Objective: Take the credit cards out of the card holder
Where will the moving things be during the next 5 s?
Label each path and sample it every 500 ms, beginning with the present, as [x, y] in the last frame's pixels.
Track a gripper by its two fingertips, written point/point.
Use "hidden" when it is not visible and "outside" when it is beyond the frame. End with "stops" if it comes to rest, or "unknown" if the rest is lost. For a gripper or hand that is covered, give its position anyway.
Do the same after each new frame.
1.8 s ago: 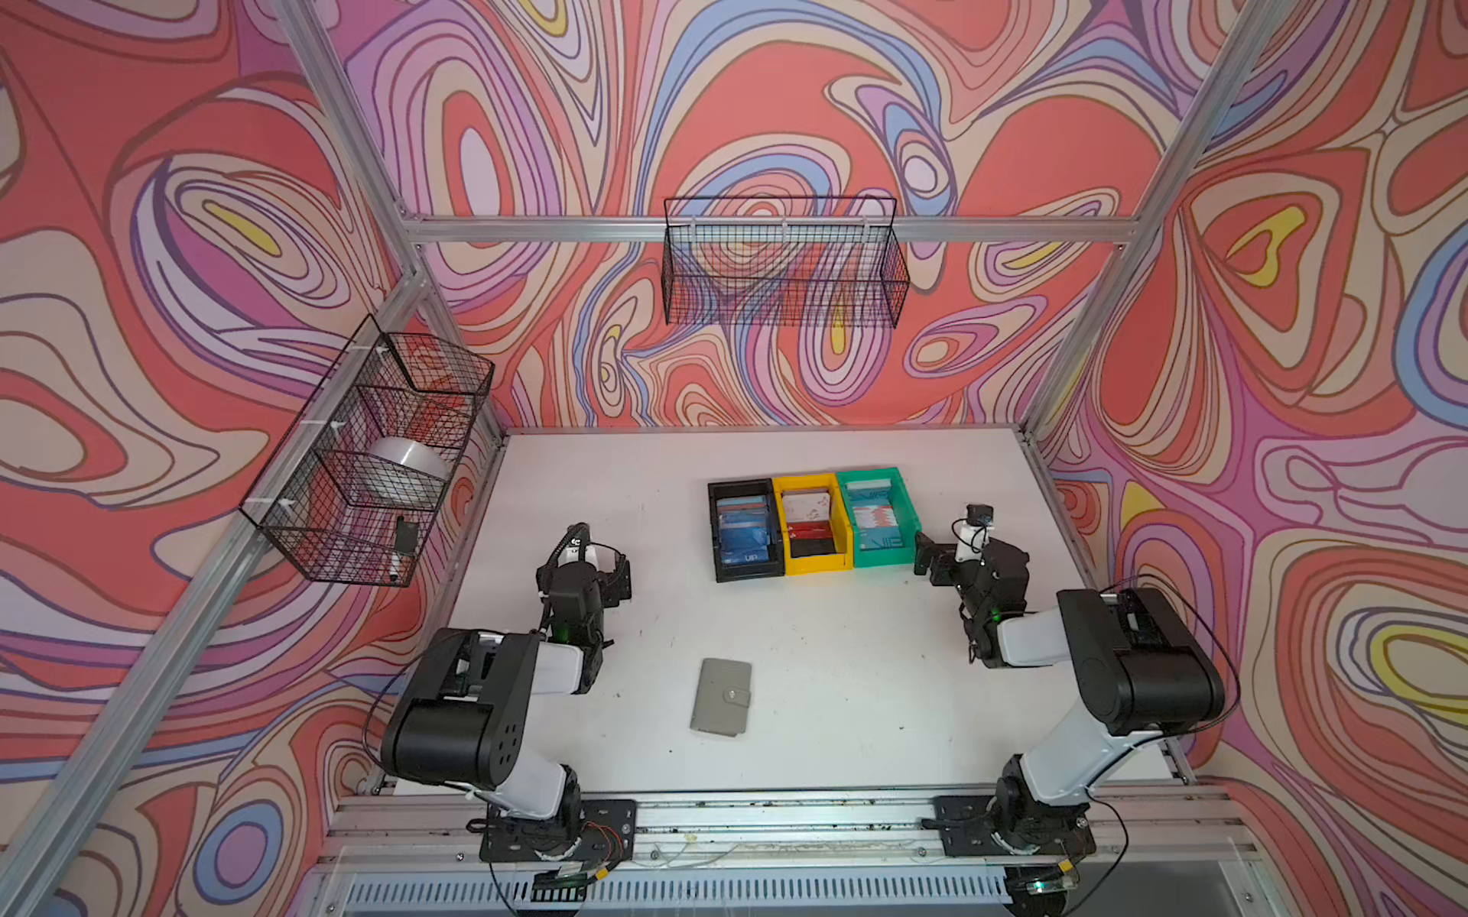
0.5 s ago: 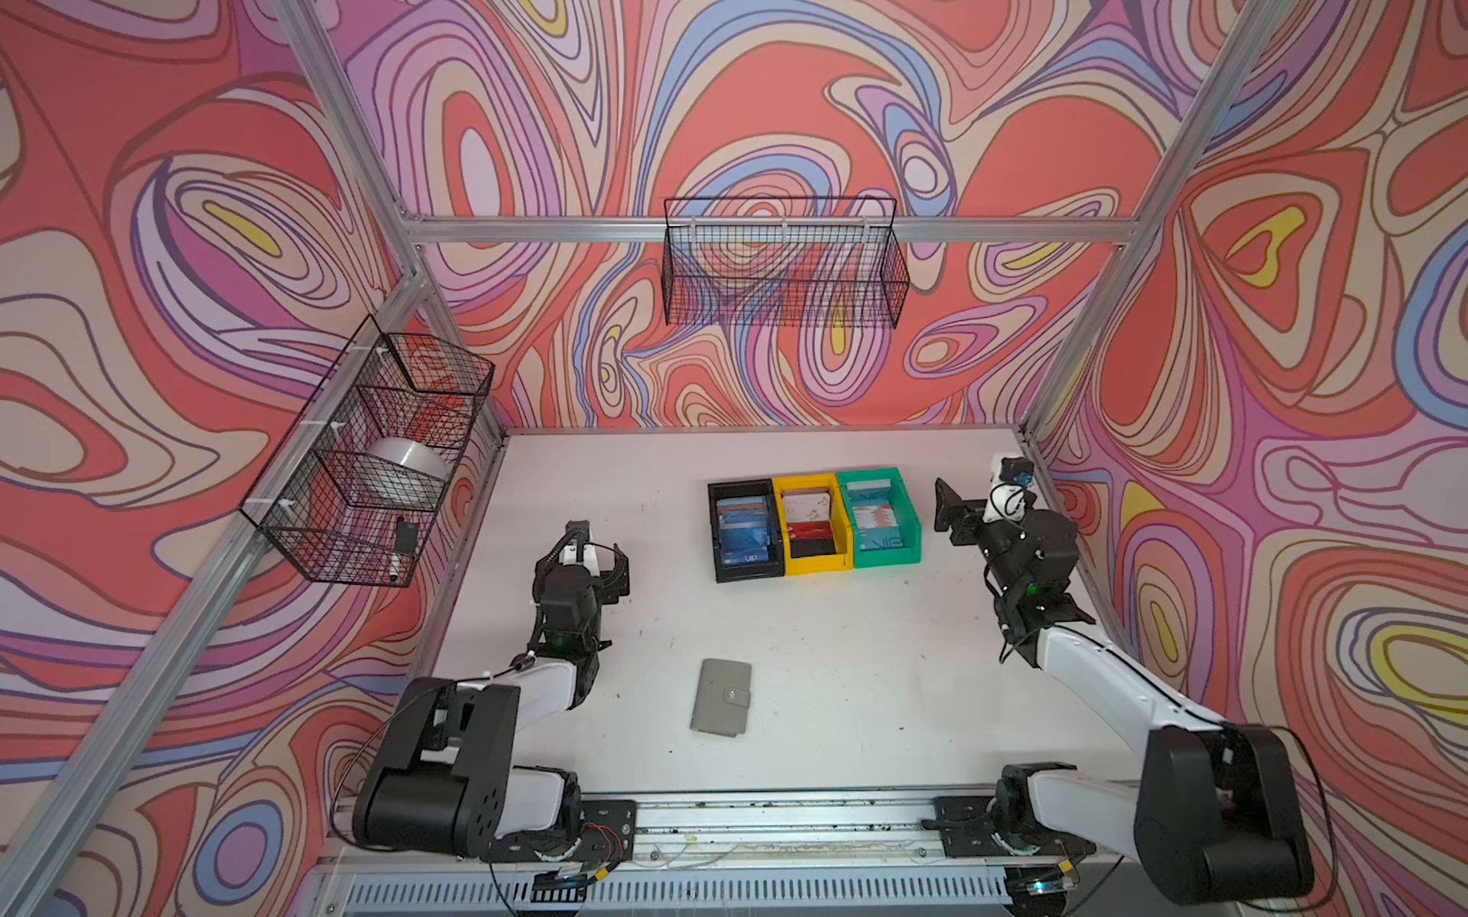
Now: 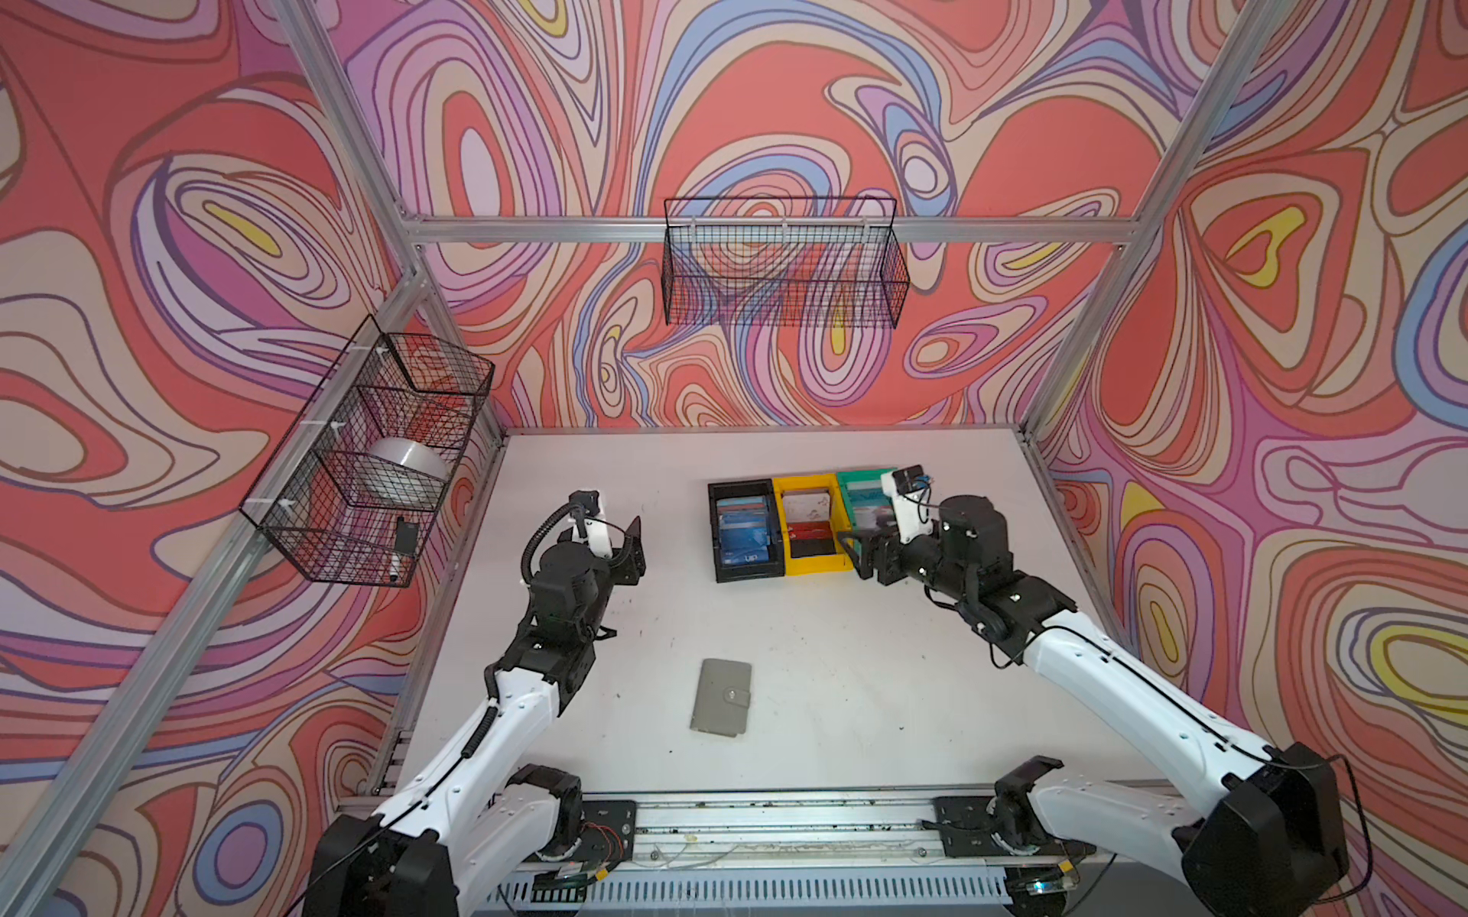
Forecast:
grey card holder: [723, 697] [723, 697] [723, 697] [727, 680] [732, 663] [736, 649] stops
robot's left gripper: [597, 516]/[637, 517] [642, 583]/[642, 583] [664, 651]/[664, 651] [680, 670]/[680, 670] [695, 671]/[695, 671] [713, 643]/[713, 643] [705, 636]/[705, 636] [715, 632]/[715, 632] stops
robot's right gripper: [842, 530]/[880, 517] [766, 644]/[788, 627] [738, 724]/[750, 710] [725, 735]/[737, 726] [734, 690]/[749, 682] [756, 665]/[773, 657] [754, 626]/[771, 617] [736, 646]/[754, 635] stops

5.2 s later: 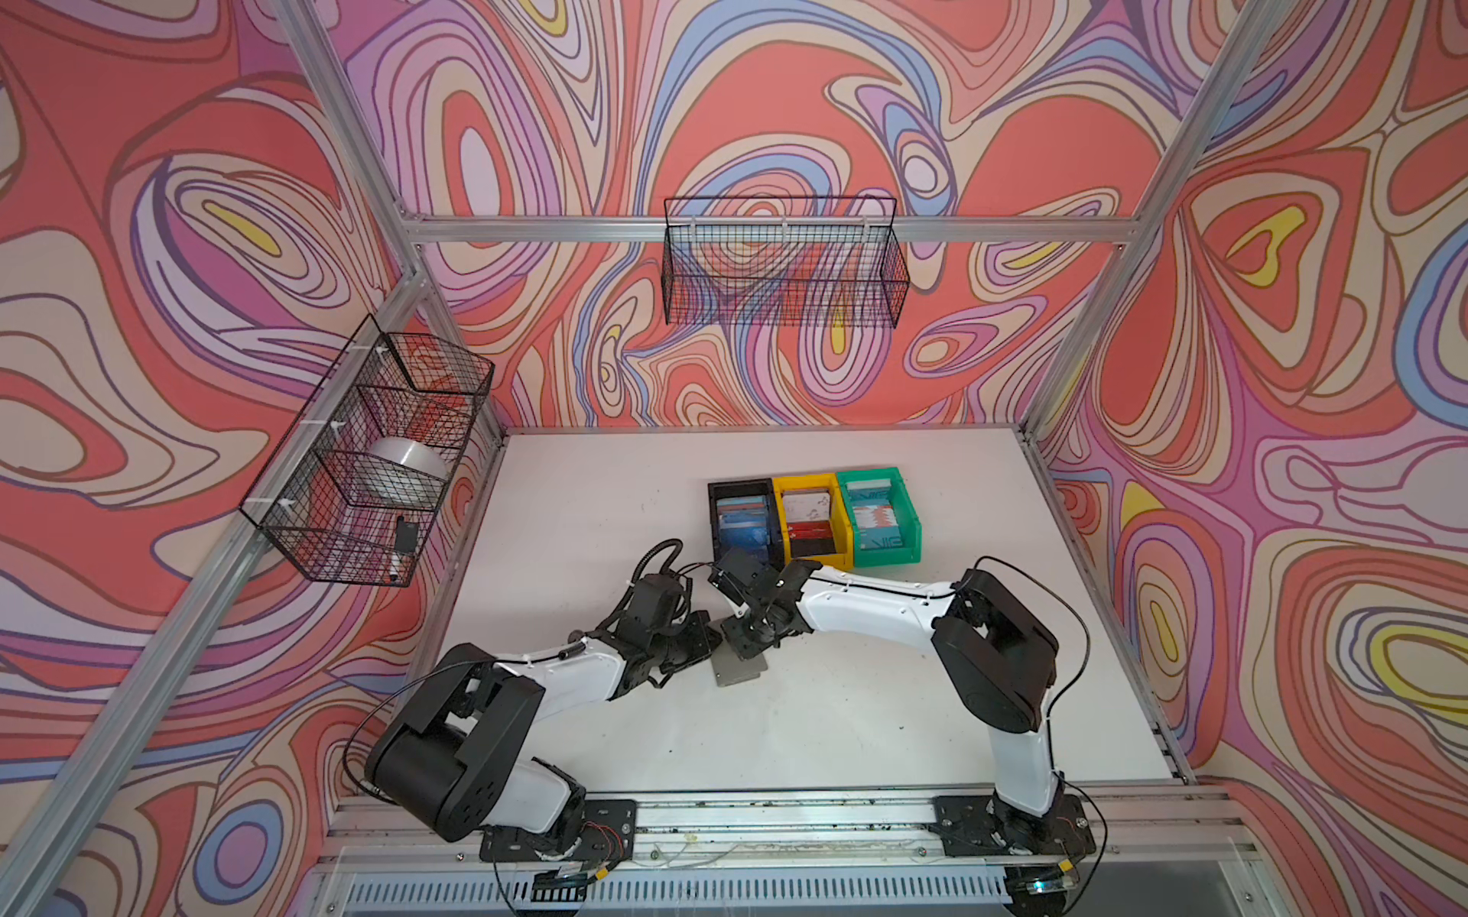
robot's left gripper: [720, 640]/[720, 640] [720, 640]/[720, 640] [725, 639]/[725, 639] [724, 639]/[724, 639] [724, 639]/[724, 639] [724, 640]/[724, 640] [722, 641]/[722, 641] [723, 641]/[723, 641] [720, 635]/[720, 635] [712, 627]/[712, 627] [685, 651]/[685, 651]
robot's right gripper: [741, 643]/[749, 638] [746, 641]/[751, 639] [765, 639]/[770, 638] [777, 628]/[792, 623] [740, 620]/[749, 618] [744, 645]/[753, 644] [757, 648]/[768, 647] [754, 646]/[761, 646] [752, 641]/[753, 641] [747, 639]/[748, 639] [724, 632]/[725, 632]

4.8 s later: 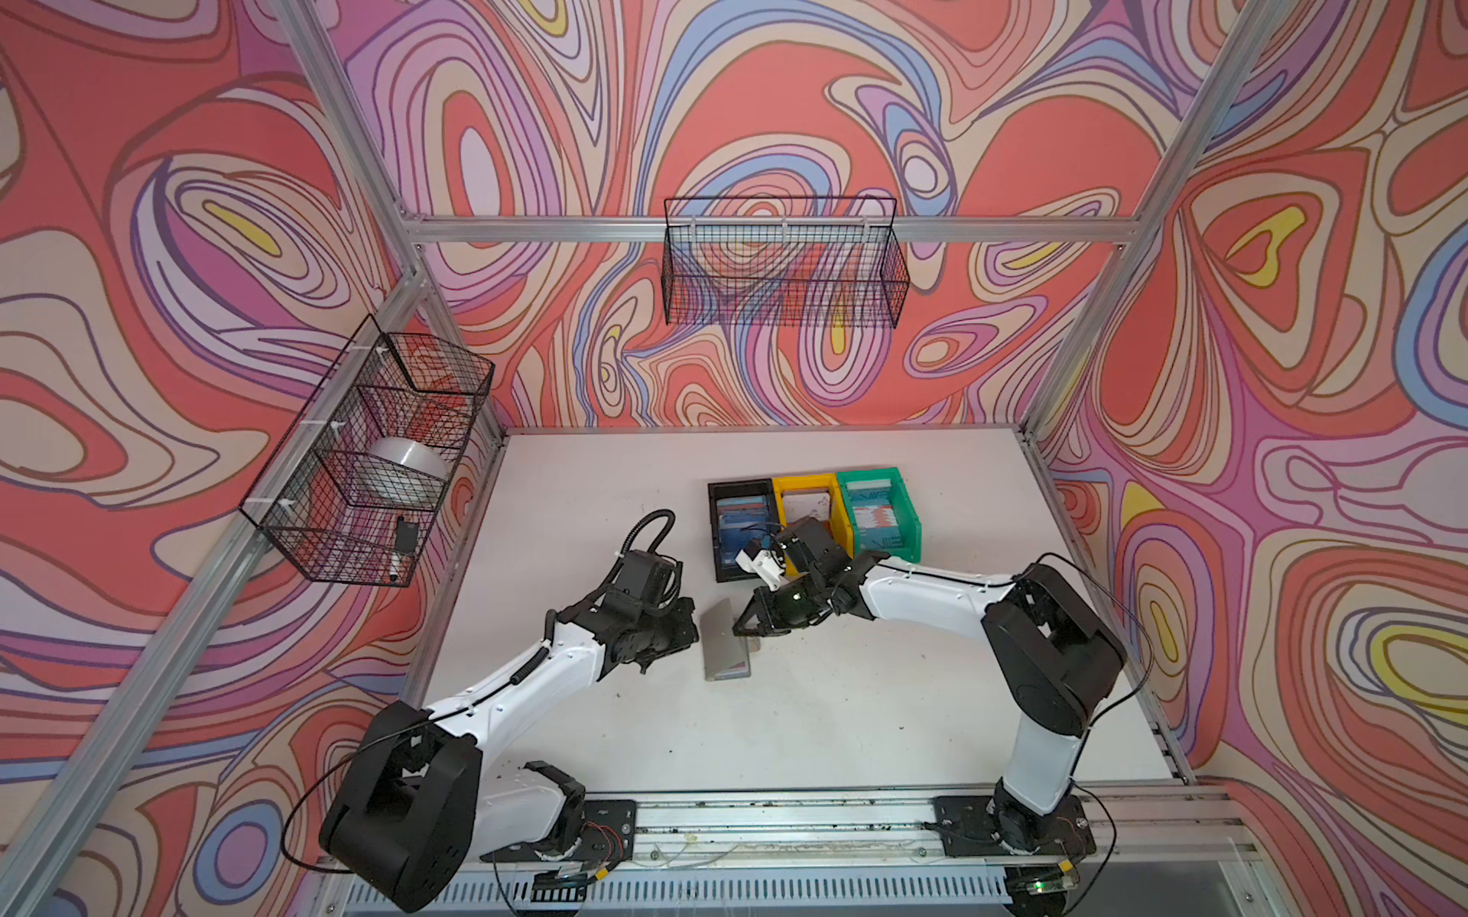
robot's left gripper: [695, 630]/[695, 630] [675, 649]/[675, 649] [679, 654]/[679, 654] [700, 647]/[700, 647] [678, 666]/[678, 666] [674, 623]/[674, 623] [688, 611]/[688, 611] [703, 602]/[703, 602] [693, 618]/[693, 618] [685, 639]/[685, 639] [682, 655]/[682, 655]
robot's right gripper: [735, 631]/[736, 631] [710, 635]/[711, 635] [708, 637]/[709, 637] [704, 636]/[704, 636] [696, 643]/[705, 642] [695, 649]/[712, 648] [692, 651]/[711, 648] [692, 651]/[711, 648] [692, 652]/[711, 649] stops

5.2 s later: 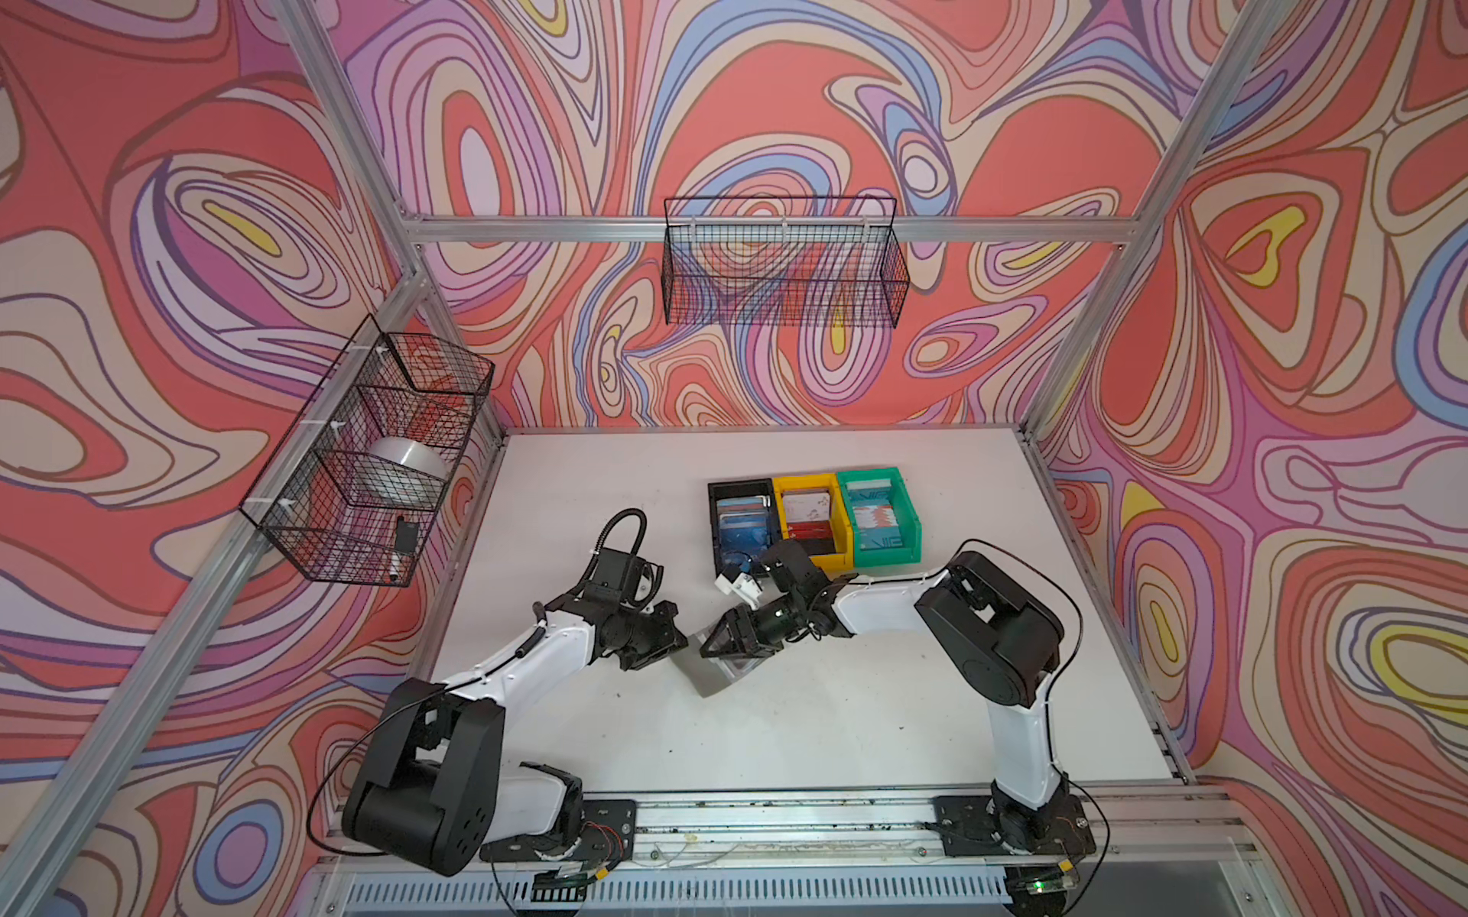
grey card holder: [720, 656] [723, 658] [734, 649] [741, 630] stops
red credit card: [736, 646] [739, 649] [752, 635] [757, 621] [757, 621] [757, 621] [757, 621] [757, 621] [757, 621] [754, 622] [745, 625]
robot's right gripper: [703, 653]/[720, 656] [703, 652]/[721, 655] [713, 625]/[736, 622] [745, 614]/[771, 610] [748, 621]/[775, 617] [750, 619]/[776, 616] [749, 618]/[775, 615] [748, 622]/[773, 619] [746, 621]/[771, 618] [739, 615]/[762, 612] [729, 619]/[750, 617]

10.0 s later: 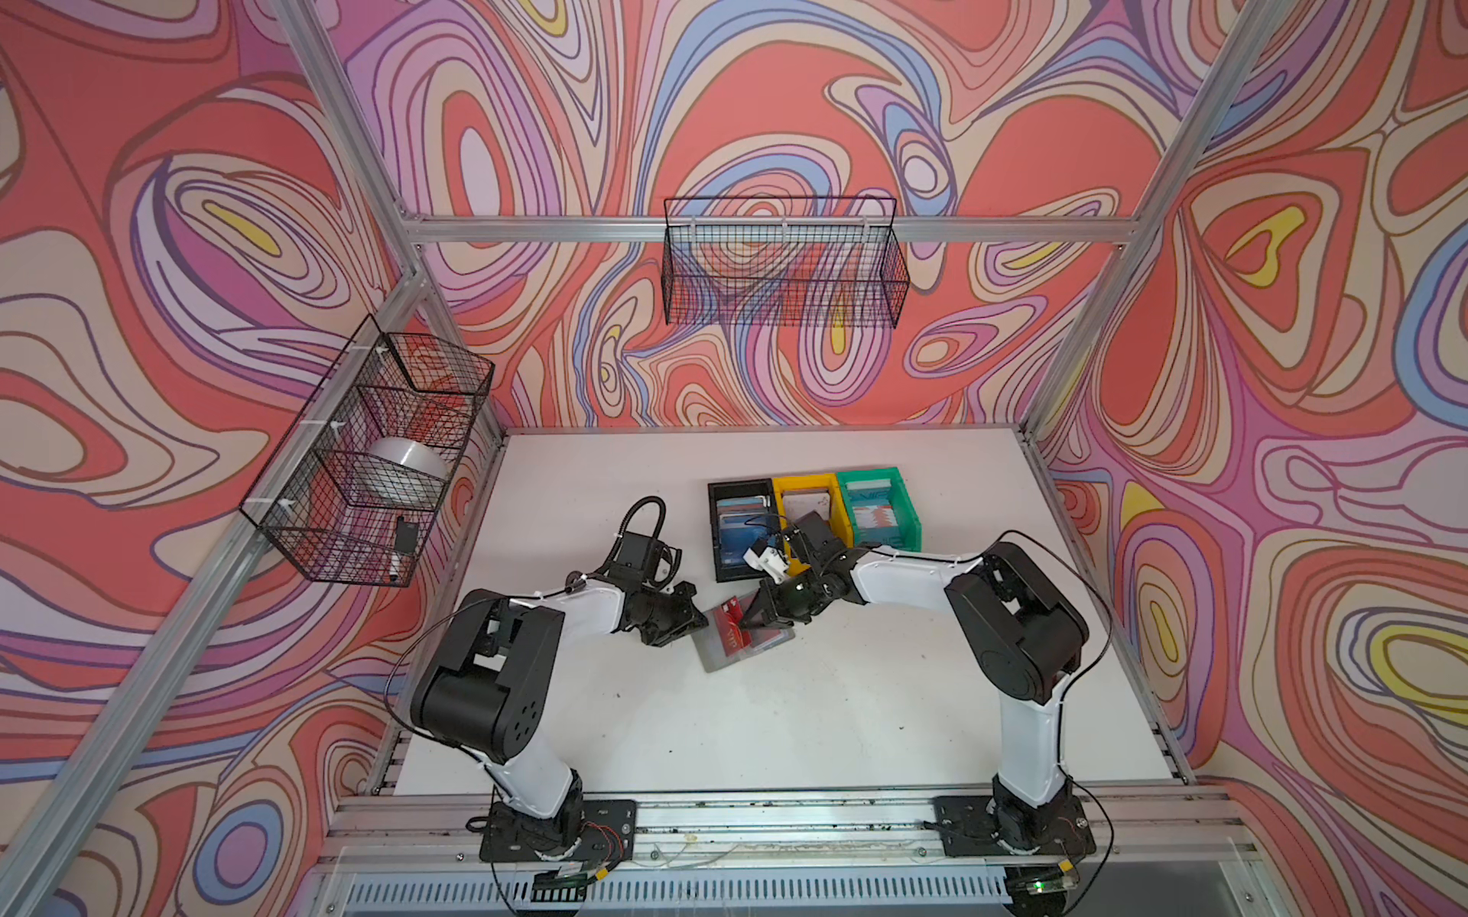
red credit card: [732, 628] [741, 621] [755, 596] [765, 568] [773, 553] [765, 548] [761, 547] stops
robot's left gripper: [706, 624]/[706, 624] [706, 624]/[706, 624] [722, 608]/[722, 608] [741, 558]/[741, 558] [740, 542]/[740, 542] [738, 551]/[738, 549] stops
robot's right gripper: [741, 625]/[742, 625] [751, 621]/[752, 621] [767, 595]/[767, 595] [780, 568]/[780, 568] [786, 556]/[786, 556] [779, 548]/[779, 548] [774, 547]/[774, 547] [771, 549]/[771, 549] stops

